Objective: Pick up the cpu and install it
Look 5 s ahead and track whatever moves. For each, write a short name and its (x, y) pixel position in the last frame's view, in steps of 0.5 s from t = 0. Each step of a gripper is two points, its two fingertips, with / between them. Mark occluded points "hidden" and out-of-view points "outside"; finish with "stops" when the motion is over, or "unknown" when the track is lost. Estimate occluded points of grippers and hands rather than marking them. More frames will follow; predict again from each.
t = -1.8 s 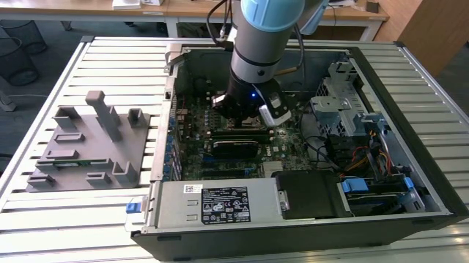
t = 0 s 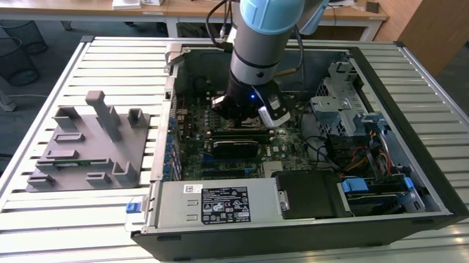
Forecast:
gripper: (236, 133)/(236, 133) (236, 134)/(236, 134) (235, 134)/(234, 134) (234, 135)/(233, 135) (233, 135)/(232, 135) (232, 136)/(232, 136) (232, 136)/(231, 136) (231, 136)/(230, 136) stops

